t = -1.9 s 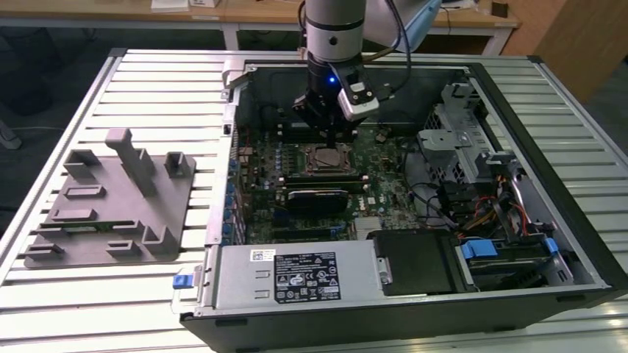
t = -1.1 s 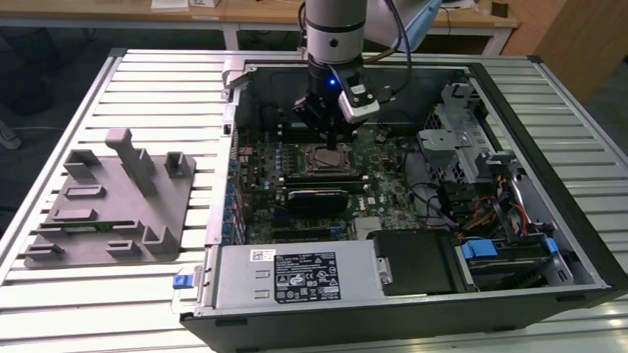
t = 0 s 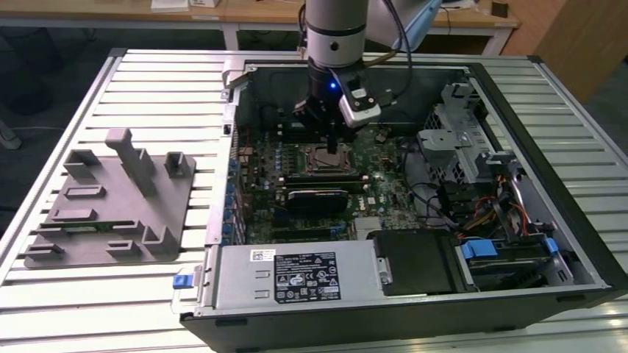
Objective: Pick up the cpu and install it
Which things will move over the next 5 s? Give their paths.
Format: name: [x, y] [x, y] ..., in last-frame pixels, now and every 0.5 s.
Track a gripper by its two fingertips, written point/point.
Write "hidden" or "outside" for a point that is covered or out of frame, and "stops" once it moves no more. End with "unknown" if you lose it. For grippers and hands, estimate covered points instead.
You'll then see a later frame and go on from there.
gripper: [332, 153]/[332, 153] [332, 156]/[332, 156] [333, 159]/[333, 159] [334, 163]/[333, 163] [334, 166]/[334, 166] [334, 169]/[334, 169] [333, 170]/[333, 170] stops

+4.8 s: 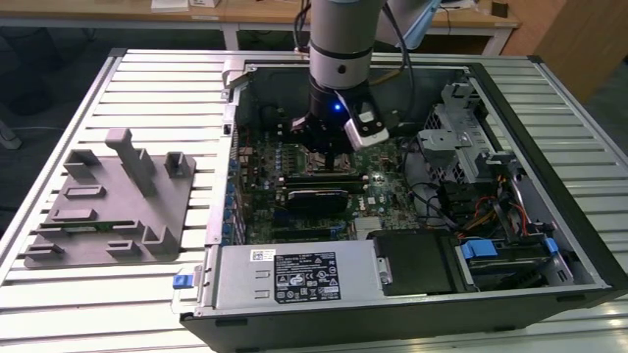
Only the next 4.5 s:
gripper: [329, 168]/[329, 168] [328, 167]/[328, 167] [325, 169]/[325, 169] [324, 171]/[324, 171] [324, 173]/[323, 173] [323, 174]/[322, 174] [320, 175]/[320, 175] [319, 176]/[318, 176] [316, 177]/[315, 177] [313, 178]/[312, 178]

